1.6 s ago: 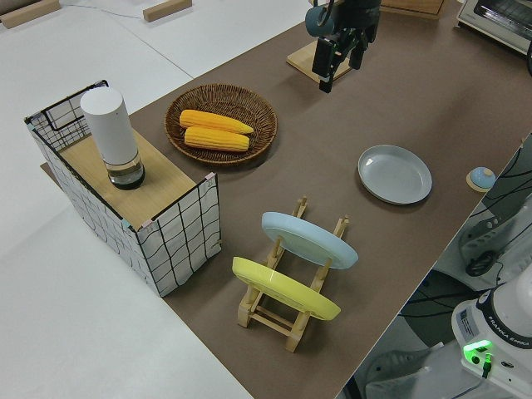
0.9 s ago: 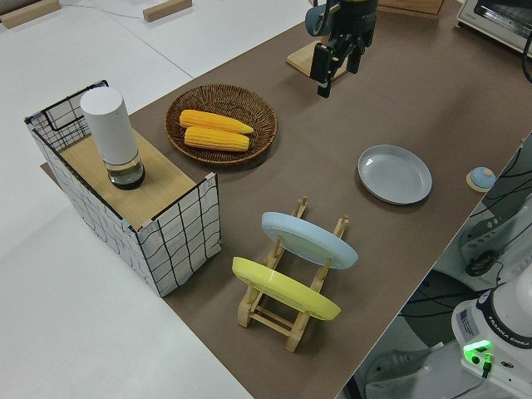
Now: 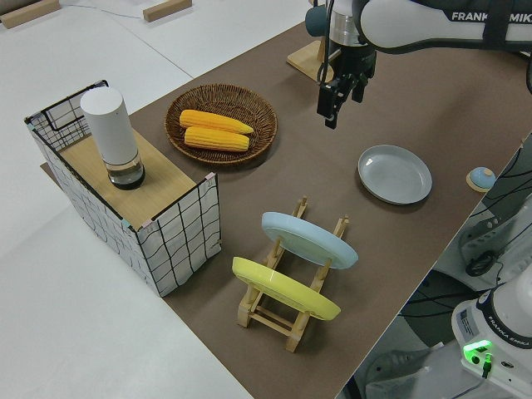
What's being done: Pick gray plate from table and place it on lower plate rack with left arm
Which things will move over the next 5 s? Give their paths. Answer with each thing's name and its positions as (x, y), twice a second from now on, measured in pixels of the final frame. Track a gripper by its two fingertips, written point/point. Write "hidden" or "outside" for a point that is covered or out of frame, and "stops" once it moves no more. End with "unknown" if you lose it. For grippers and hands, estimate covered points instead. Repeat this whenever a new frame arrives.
black robot gripper: (331, 126)/(357, 101) (340, 146)/(365, 121) (350, 167)/(374, 142) (355, 179)/(379, 156) (357, 187)/(381, 164) (359, 195)/(383, 173) (360, 198)/(384, 177) (360, 199)/(383, 178) (363, 196)/(380, 180) (368, 190)/(376, 182) (370, 184)/(374, 179)

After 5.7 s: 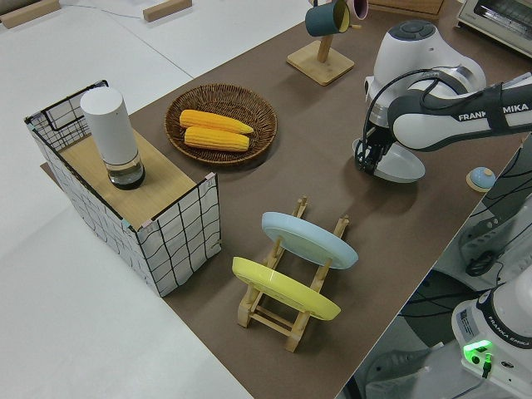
gray plate: (389, 160) (391, 141) (392, 122) (388, 118) (373, 140) (361, 154) (352, 167) (344, 178) (337, 190) (335, 198) (332, 202)
black robot gripper: (369, 173)/(372, 168) (370, 154)/(373, 149) (370, 135)/(374, 129) (366, 127)/(369, 121) (353, 139)/(357, 133) (347, 145)/(350, 140) (343, 153)/(346, 149) (342, 163)/(345, 160) (340, 173)/(343, 170) (339, 182)/(342, 178) (339, 182)/(339, 183)

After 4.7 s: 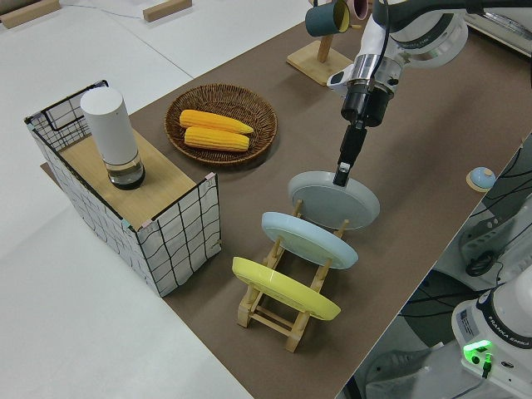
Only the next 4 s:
black robot gripper: (339, 185)/(342, 181) (339, 181)/(338, 184) (339, 176)/(335, 184) (339, 163)/(335, 169) (344, 133)/(350, 130) (349, 102)/(366, 91) (351, 79)/(375, 62) (346, 66)/(377, 49) (343, 57)/(377, 40)

